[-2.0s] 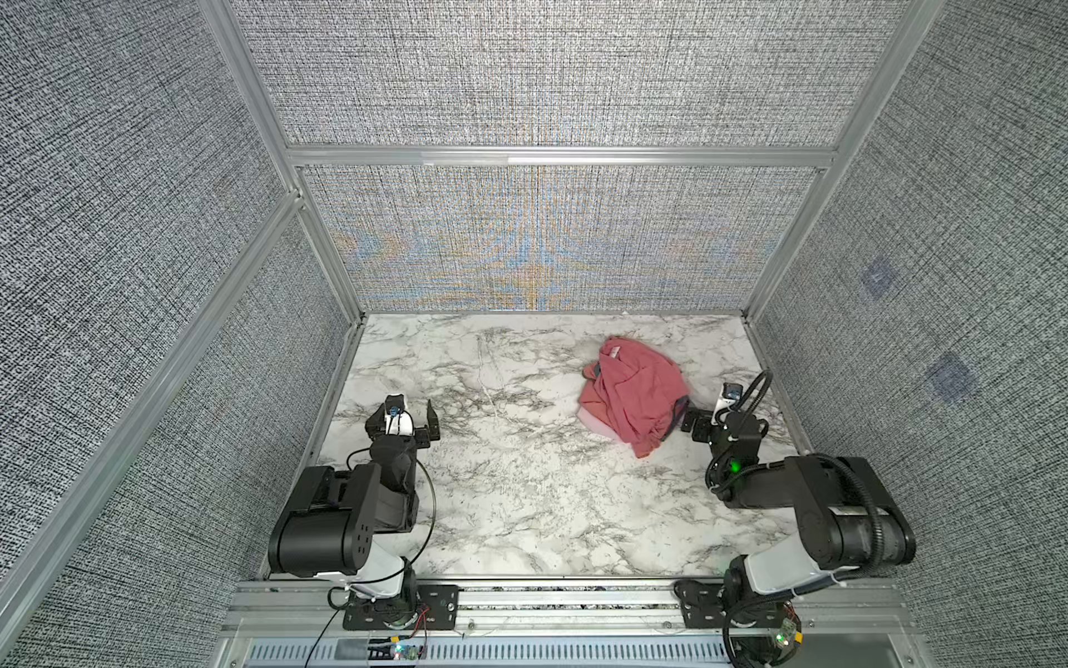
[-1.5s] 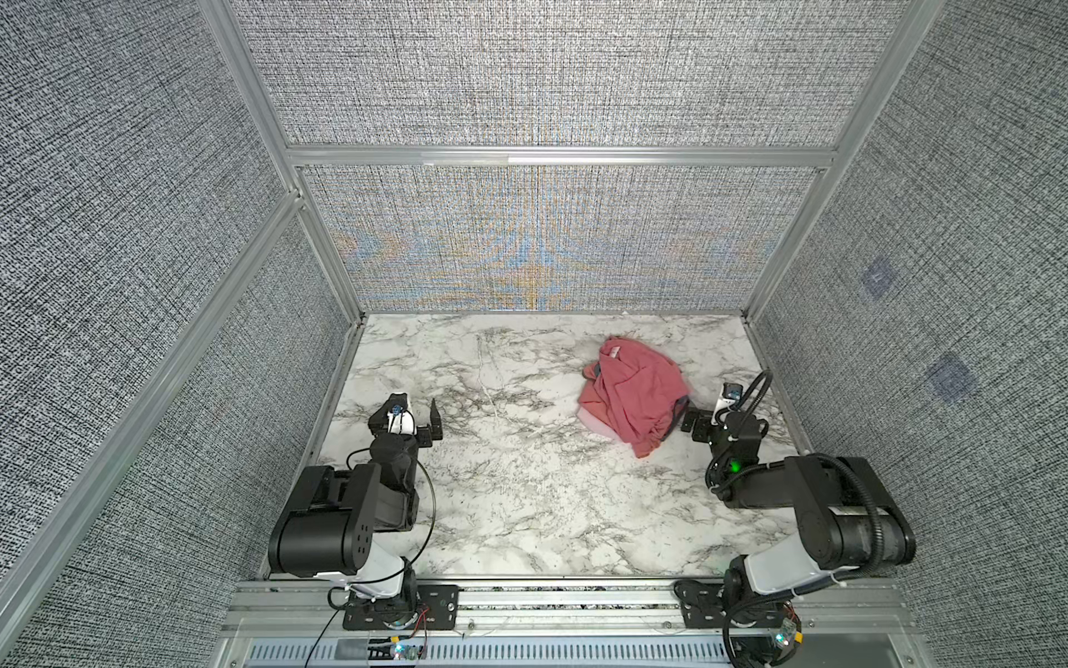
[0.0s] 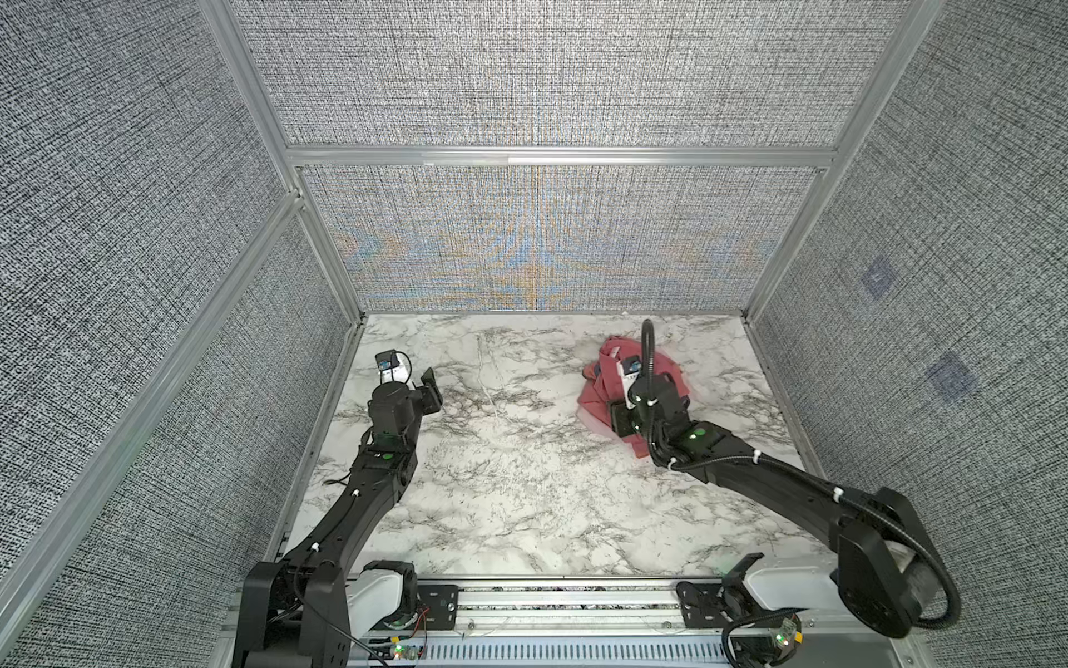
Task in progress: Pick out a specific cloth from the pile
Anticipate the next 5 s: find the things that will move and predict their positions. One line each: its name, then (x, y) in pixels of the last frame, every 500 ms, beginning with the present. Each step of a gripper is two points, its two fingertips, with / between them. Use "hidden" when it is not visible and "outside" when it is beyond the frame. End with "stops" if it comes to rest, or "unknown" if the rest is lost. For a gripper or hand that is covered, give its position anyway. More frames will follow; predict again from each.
pink cloth: (614, 407) (614, 407) hidden hidden hidden hidden hidden (654, 356) (631, 361) (586, 380) (544, 396)
red printed shirt: (634, 392) (634, 392) (634, 392) (634, 392) (636, 392) (649, 390) (672, 383) (696, 377) (704, 395) (698, 395) (694, 394)
robot's left gripper: (403, 377)/(430, 370) (410, 383)/(436, 376) (406, 390)/(433, 383) (407, 391)/(434, 384) (407, 391)/(434, 384) (406, 388)/(433, 381) (405, 386)/(432, 379) (405, 383)/(432, 375) (403, 376)/(431, 369) (388, 357)/(417, 348) (372, 363)/(403, 353)
robot's right gripper: (609, 401)/(632, 394) (583, 421)/(600, 415) (579, 417)/(592, 413) (581, 417)/(592, 414) (587, 414)/(587, 414) (605, 385)/(605, 385) (637, 345)/(637, 345) (673, 293)/(673, 293) (686, 246)/(686, 246) (624, 234)/(624, 234) (573, 277)/(574, 277)

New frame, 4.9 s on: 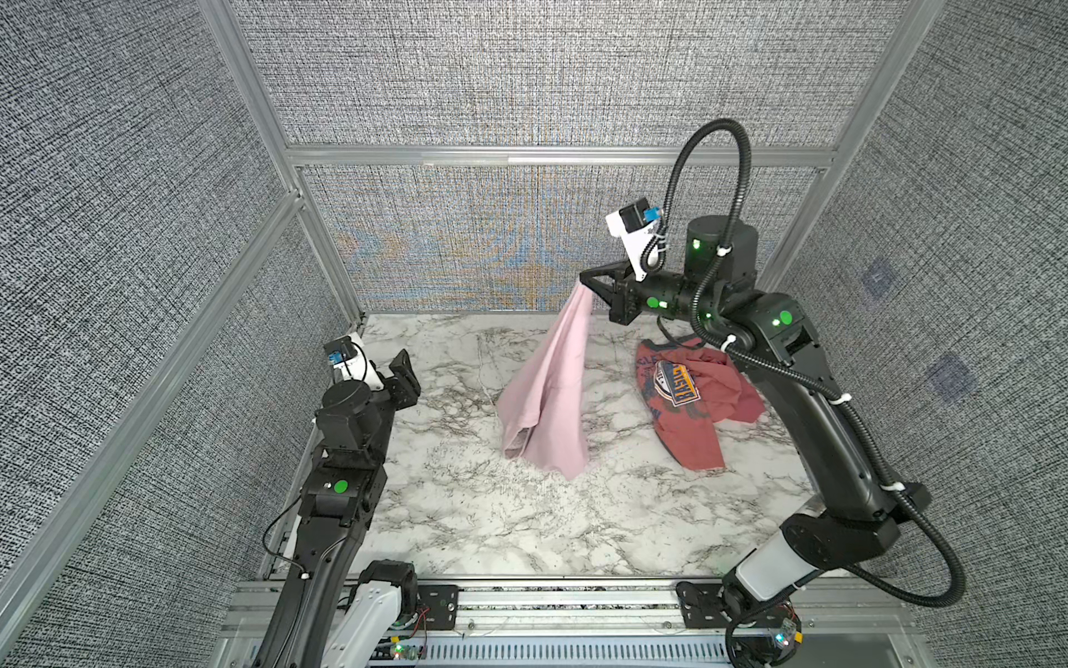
pink cloth: (549, 394) (521, 404) (493, 425) (477, 440) (474, 443) (474, 443) (474, 443) (485, 438) (500, 432) (514, 425) (509, 424)
robot's left gripper: (373, 362)/(405, 352) (364, 365)/(396, 355) (339, 376)/(374, 364) (363, 370)/(394, 361) (486, 388)/(508, 389) (532, 389)/(551, 392) (537, 396)/(555, 400) (535, 400)/(553, 405) (543, 401)/(544, 401) (556, 360)/(559, 360) (533, 339)/(536, 340)
robot's right gripper: (583, 275)/(583, 275) (491, 300)/(491, 300) (412, 360)/(413, 360) (420, 383)/(430, 378) (569, 371)/(582, 369) (632, 397)/(647, 397) (628, 394)/(643, 393) stops

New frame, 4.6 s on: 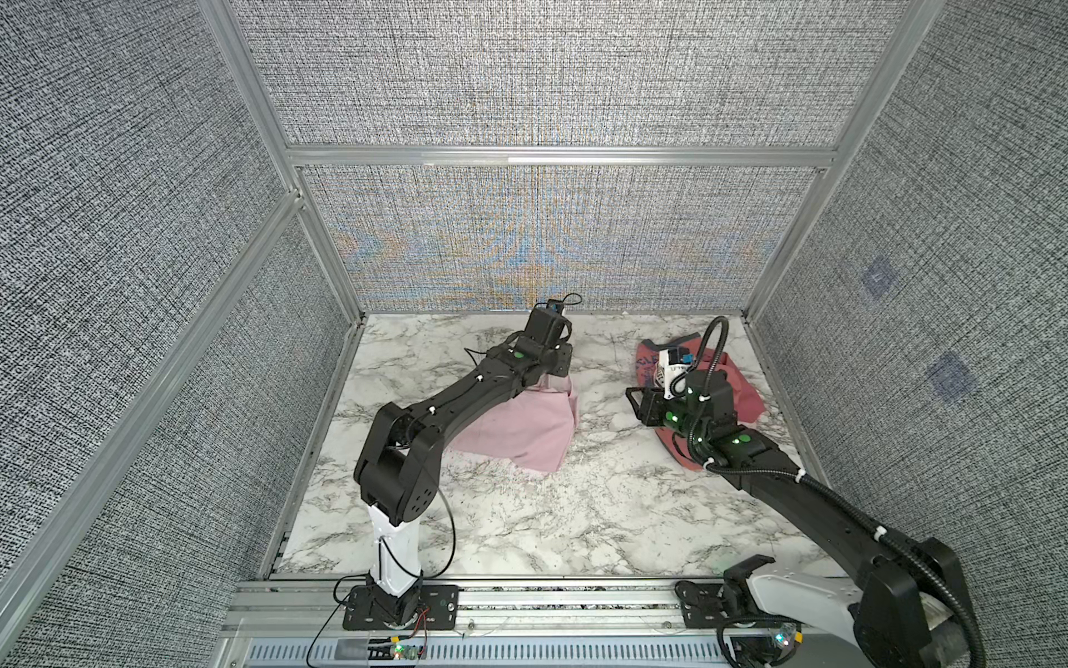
pink cloth: (517, 424) (507, 424) (497, 424) (486, 425) (480, 428) stops
robot's left gripper: (556, 350)/(559, 351) (524, 338)/(527, 338) (455, 358)/(458, 357) (416, 408)/(419, 407) (421, 413)/(423, 412) (405, 398)/(423, 390) (513, 405)/(532, 411) (543, 441)/(560, 452) (539, 457)/(556, 469) (548, 460)/(549, 460) (550, 416)/(551, 416)

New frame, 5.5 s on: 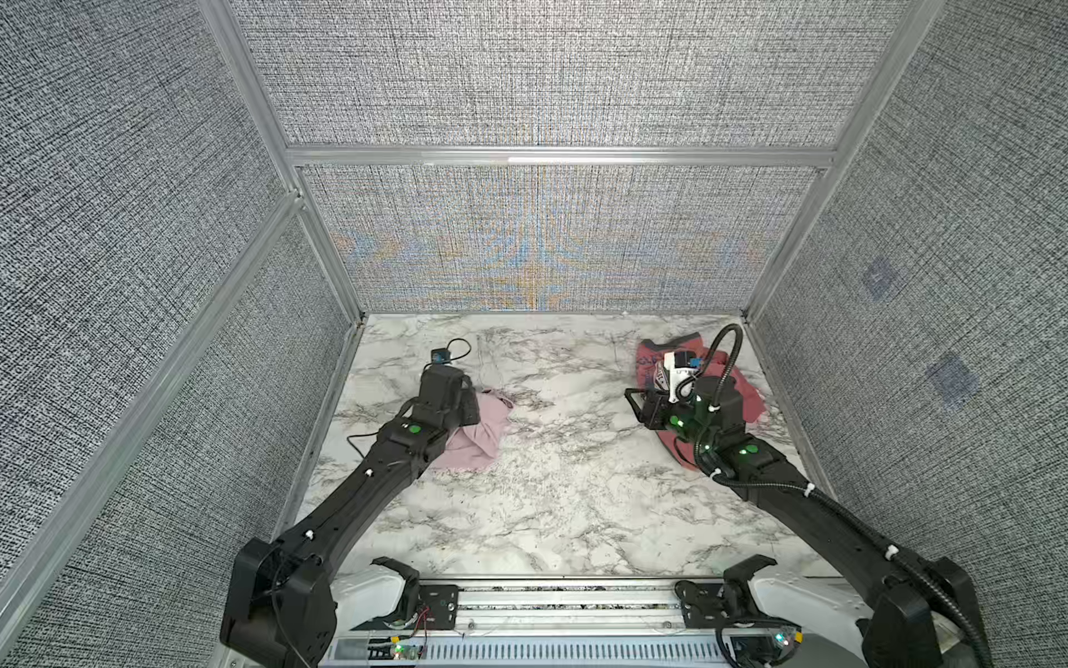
pink cloth: (464, 431) (459, 433) (459, 433) (461, 431) (462, 431) (462, 431) (452, 417) (431, 398) (420, 389) stops
robot's left gripper: (463, 396)/(464, 396) (417, 444)/(418, 443) (423, 450)/(424, 449) (425, 443)/(426, 442) (409, 418)/(423, 410) (465, 425)/(479, 423) (456, 413)/(469, 409) (417, 388)/(427, 381) (415, 374)/(428, 369) (394, 400)/(413, 396) (396, 409)/(416, 407)
robot's right gripper: (626, 391)/(640, 393) (623, 388)/(637, 389) (621, 389)/(635, 390) (622, 391)/(637, 392) (623, 383)/(637, 384) (617, 387)/(631, 388) (611, 384)/(625, 385) (605, 375)/(619, 376) (646, 358)/(665, 359) (708, 399)/(736, 406) (708, 406)/(738, 413)

